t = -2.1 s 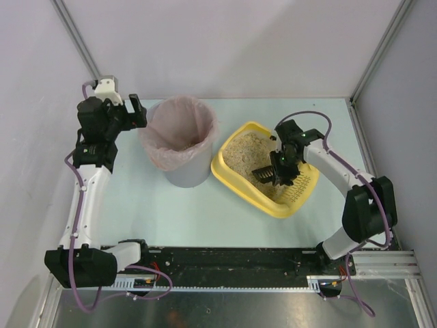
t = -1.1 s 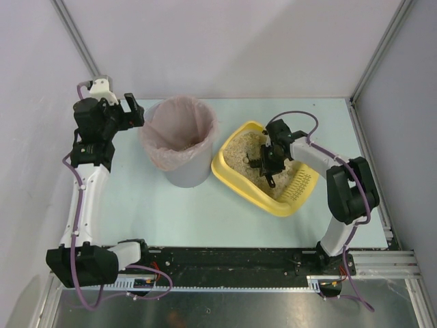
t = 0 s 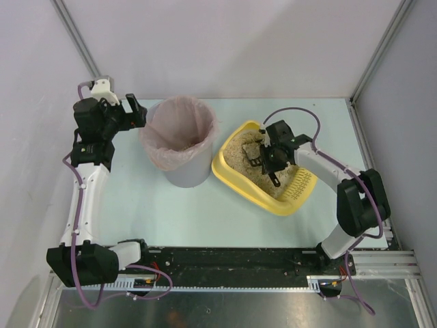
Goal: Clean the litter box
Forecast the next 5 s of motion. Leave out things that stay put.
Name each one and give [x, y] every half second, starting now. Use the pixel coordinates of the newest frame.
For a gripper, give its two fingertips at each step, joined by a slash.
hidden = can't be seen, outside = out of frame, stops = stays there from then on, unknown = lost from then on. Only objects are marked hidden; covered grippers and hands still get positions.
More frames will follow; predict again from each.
black slotted litter scoop: [257, 158] [265, 163] [265, 162] [266, 163] [267, 164] [272, 162] [268, 161] [265, 144] [240, 118] [217, 101] [196, 108]
robot's left gripper: [120, 111]/[144, 109] [122, 113]/[146, 110] [125, 110]/[148, 108] [127, 112]/[150, 110] [128, 112]/[151, 110] [130, 112]/[153, 110] [131, 112]/[153, 110] [135, 121]/[157, 119] [140, 123]/[158, 122] [148, 124]/[152, 124] [148, 124]/[151, 124]
robot's right gripper: [265, 173]/[269, 172] [270, 181]/[274, 180] [271, 180]/[275, 178] [278, 179]/[282, 178] [277, 178]/[281, 177] [275, 179]/[279, 178] [275, 180]/[279, 178] [274, 164]/[278, 163] [249, 139]/[254, 137] [228, 121]/[233, 118] [217, 119]/[220, 114]

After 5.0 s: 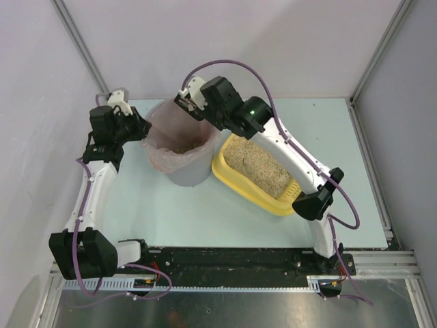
black slotted litter scoop: [195, 109] [186, 115] [183, 113] [181, 112] [183, 117] [189, 123] [198, 123] [211, 122] [242, 120] [270, 140] [279, 159]
robot's left gripper: [148, 124]/[151, 124] [148, 124]/[151, 124] [148, 124]/[151, 124] [148, 124]/[151, 124] [148, 124]/[151, 124] [148, 124]/[151, 124] [148, 124]/[151, 124] [148, 124]/[151, 124] [141, 123]/[161, 121] [138, 104]/[164, 106] [169, 103]/[192, 110]
robot's right gripper: [216, 118]/[220, 114] [210, 123]/[211, 118] [208, 107]/[208, 103] [206, 108]/[204, 105] [200, 106]/[199, 104] [208, 114]/[207, 111] [218, 118]/[217, 116] [228, 119]/[228, 116] [259, 132]/[262, 128] [289, 156]/[293, 152] [296, 172]/[300, 170]

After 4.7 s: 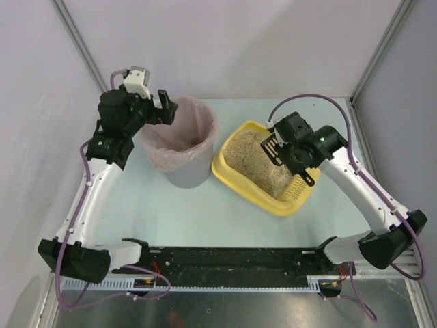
black slotted litter scoop: [280, 153] [278, 164] [278, 172] [274, 172] [265, 168] [260, 165] [254, 160] [250, 154] [253, 158] [263, 160] [268, 165]
robot's left gripper: [152, 100]/[176, 104] [174, 108]/[196, 115] [177, 112]/[198, 120] stops
robot's right gripper: [294, 169]/[298, 166] [290, 178]/[295, 176] [289, 185]/[294, 183] [284, 181]/[288, 179] [275, 176]/[279, 174] [268, 179]/[271, 177] [261, 173]/[264, 172] [257, 169]/[261, 167] [262, 174]/[266, 172] [274, 177]/[278, 175] [278, 181]/[282, 179]

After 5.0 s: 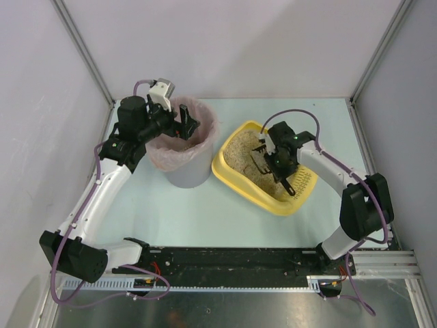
black slotted litter scoop: [268, 165] [271, 161] [267, 162] [269, 161] [272, 160] [271, 162] [271, 163] [270, 159] [268, 152] [260, 131] [225, 108]
robot's left gripper: [178, 114]/[199, 122] [178, 114]/[199, 122] [178, 114]/[199, 122] [178, 114]/[199, 122] [178, 114]/[199, 121] [176, 115]/[197, 122] [146, 110]/[169, 112] [135, 117]/[158, 117] [148, 122]/[153, 122] stops
robot's right gripper: [278, 181]/[282, 179] [280, 178]/[284, 176] [279, 178]/[283, 176] [279, 179]/[283, 177] [280, 179]/[284, 177] [278, 181]/[282, 179] [280, 182]/[284, 180] [281, 179]/[285, 177] [280, 171]/[284, 169] [272, 151]/[277, 149] [237, 128]/[242, 126]

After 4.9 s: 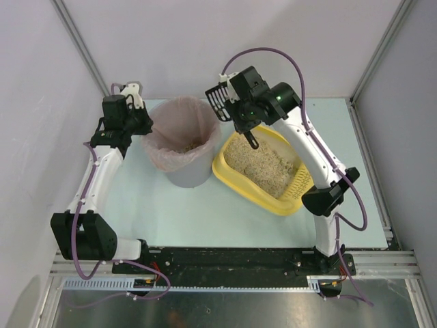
black slotted litter scoop: [226, 108] [217, 111] [208, 118] [203, 123] [200, 129] [198, 129] [193, 120] [190, 115] [189, 113] stops
robot's left gripper: [151, 122]/[152, 122] [152, 122]/[153, 122] [144, 121]/[165, 121] [144, 103]/[167, 105] [181, 113]/[191, 115] [187, 114]/[187, 114] [181, 112]/[181, 112] [175, 111]/[175, 111] [172, 106]/[172, 106] stops
robot's right gripper: [239, 129]/[244, 126] [229, 132]/[234, 129] [222, 138]/[227, 135] [218, 142]/[223, 139] [214, 146]/[218, 143] [210, 150]/[221, 140] [212, 142]/[230, 130] [226, 130]/[239, 126] [218, 127]/[227, 126] [212, 124]/[217, 124] [214, 124]/[215, 124]

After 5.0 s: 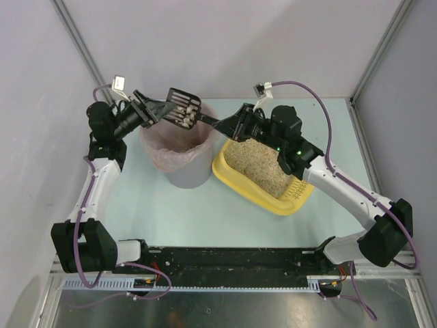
black slotted litter scoop: [188, 111] [190, 120] [178, 130] [183, 128] [217, 109] hidden hidden hidden hidden [289, 154] [282, 150]
robot's left gripper: [168, 108]/[174, 104] [148, 106]/[165, 105] [141, 121]/[161, 119] [142, 123]/[158, 121] [146, 124]/[150, 124] stops
robot's right gripper: [214, 124]/[215, 124] [212, 134]/[214, 133] [200, 149]/[201, 147] [201, 145]/[202, 143] [248, 134]/[250, 133] [282, 165]/[283, 164] [278, 168]/[280, 167] [286, 160]/[287, 159] [285, 159]/[286, 158] [291, 154]/[292, 153] [286, 151]/[288, 151]

